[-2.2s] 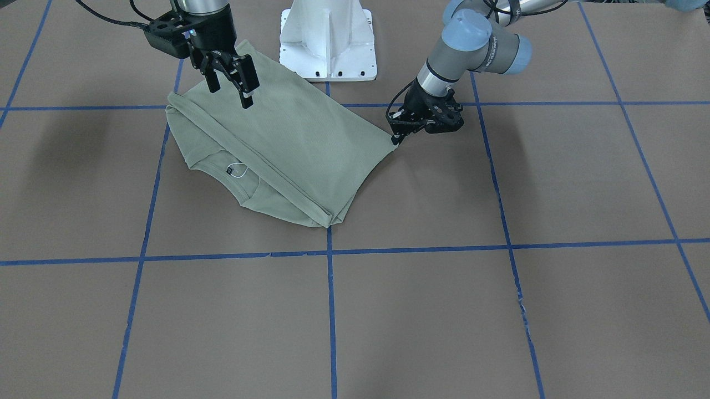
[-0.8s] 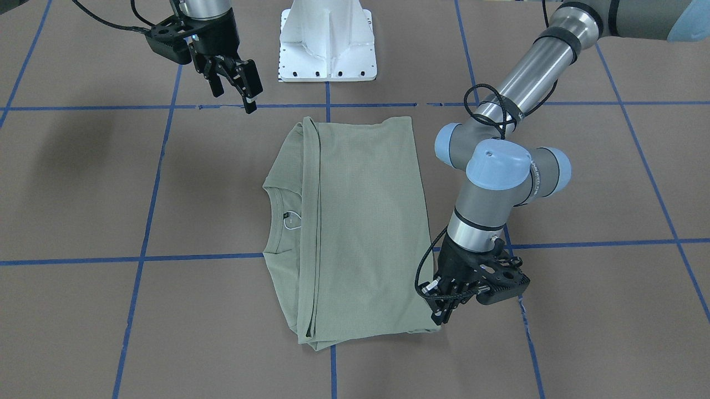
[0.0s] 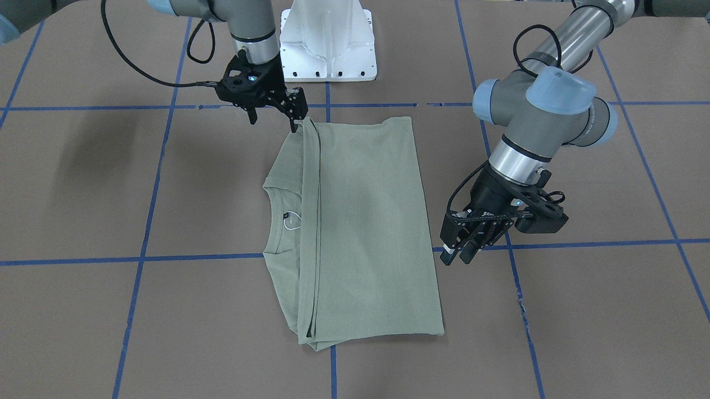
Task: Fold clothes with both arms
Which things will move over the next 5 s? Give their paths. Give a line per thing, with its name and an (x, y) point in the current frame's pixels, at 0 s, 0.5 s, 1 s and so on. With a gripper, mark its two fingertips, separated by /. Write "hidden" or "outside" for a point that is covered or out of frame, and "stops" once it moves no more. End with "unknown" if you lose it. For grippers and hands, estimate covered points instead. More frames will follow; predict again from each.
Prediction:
robot's left gripper: (462, 263)/(444, 264) (465, 259)/(447, 260) (467, 259)/(449, 260) (470, 259)/(452, 260) (470, 258)/(453, 259) (469, 255)/(451, 256) (471, 249)/(453, 249) (471, 245)/(453, 245) (471, 243)/(454, 243) (472, 241)/(454, 241) (470, 233)/(452, 233)
robot's right gripper: (293, 131)/(256, 123) (310, 142)/(272, 143) (317, 148)/(281, 151) (319, 145)/(284, 149) (319, 142)/(285, 146) (310, 145)/(276, 149) (275, 141)/(239, 146) (244, 133)/(207, 137) (286, 145)/(249, 149) (317, 178)/(280, 182) (310, 193)/(272, 197)

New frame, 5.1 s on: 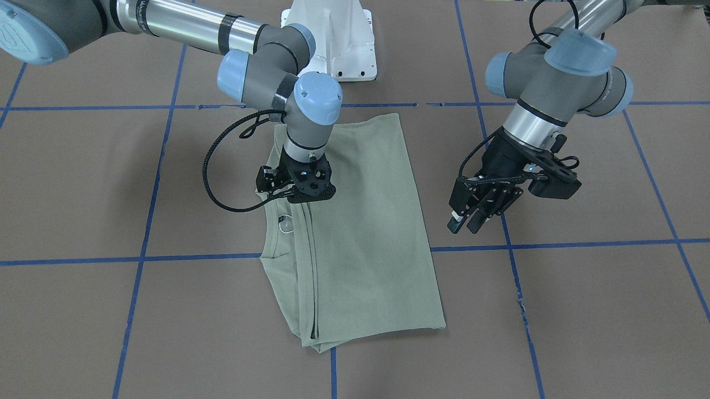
robot's left gripper: (470, 232)/(452, 232) (470, 230)/(452, 230) (470, 230)/(452, 230) (469, 230)/(451, 229) (465, 229)/(447, 228) (466, 228)/(448, 228) (466, 226)/(447, 226) (464, 223)/(446, 222) (463, 215)/(444, 215) stops
robot's right gripper: (308, 194)/(271, 198) (294, 198)/(257, 202) (253, 198)/(213, 205) (275, 201)/(234, 205) (304, 176)/(266, 168) (300, 148)/(270, 133) stops

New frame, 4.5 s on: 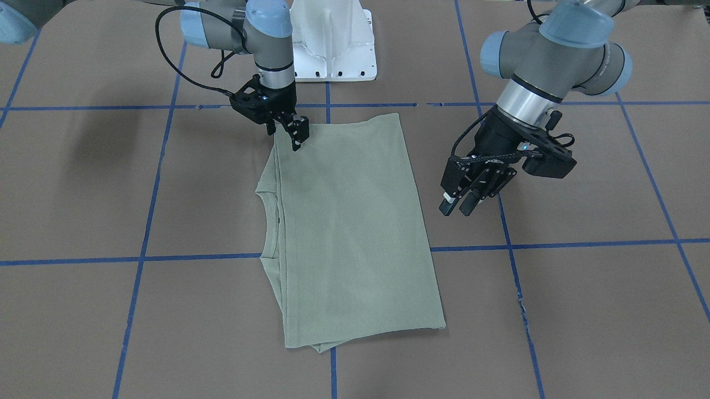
green T-shirt: (347, 232) (347, 232) (347, 232) (347, 232) (347, 231) (344, 225) (342, 220) (340, 217) stops
robot's left gripper: (463, 214)/(444, 214) (463, 214)/(444, 213) (463, 212)/(444, 212) (464, 207)/(445, 206) (464, 207)/(446, 205) (464, 204)/(446, 204) (427, 165)/(413, 166) (405, 114)/(392, 118) (396, 100)/(385, 104) stops
robot's right gripper: (296, 149)/(273, 135) (296, 148)/(274, 135) (291, 147)/(276, 138) (286, 145)/(279, 140) (285, 140)/(283, 139) (287, 136)/(285, 135) (284, 122)/(282, 120) (283, 114)/(281, 113) stops

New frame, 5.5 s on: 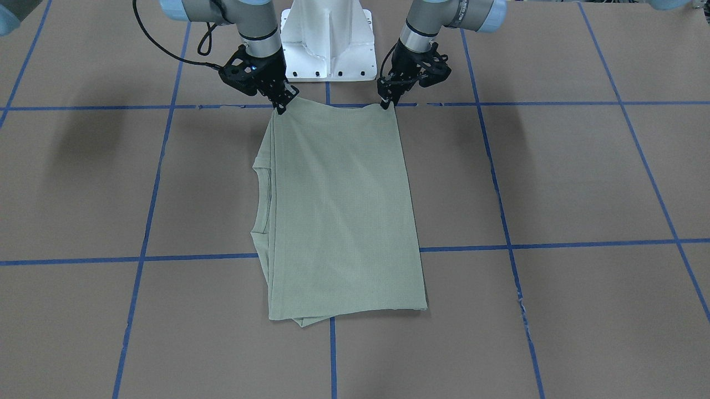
green T-shirt: (336, 213) (335, 211) (332, 205) (327, 194) (323, 188) (325, 210) (326, 221) stops
robot's left gripper: (391, 106)/(382, 109) (385, 108)/(385, 108) (378, 86)/(377, 86) (371, 53)/(370, 53) (364, 97)/(364, 97) (386, 166)/(385, 166) (396, 203)/(396, 203) (432, 263)/(417, 267) (473, 288)/(448, 294) (543, 283)/(512, 281) (702, 272)/(648, 258)
robot's right gripper: (282, 113)/(280, 112) (282, 113)/(280, 112) (278, 99)/(276, 98) (270, 81)/(268, 80) (265, 137)/(263, 135) (273, 189)/(271, 188) (275, 219)/(274, 218) (259, 270)/(244, 259) (213, 303)/(180, 283) (91, 305)/(52, 292) outside

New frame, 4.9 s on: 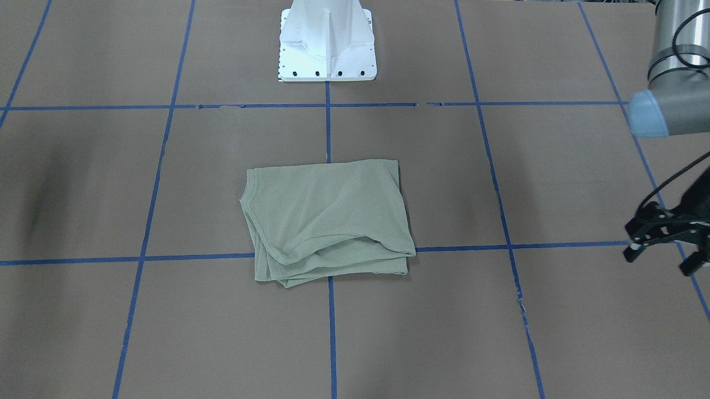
robot's left gripper: (679, 273)/(627, 260) outside outside outside outside outside outside outside outside stops

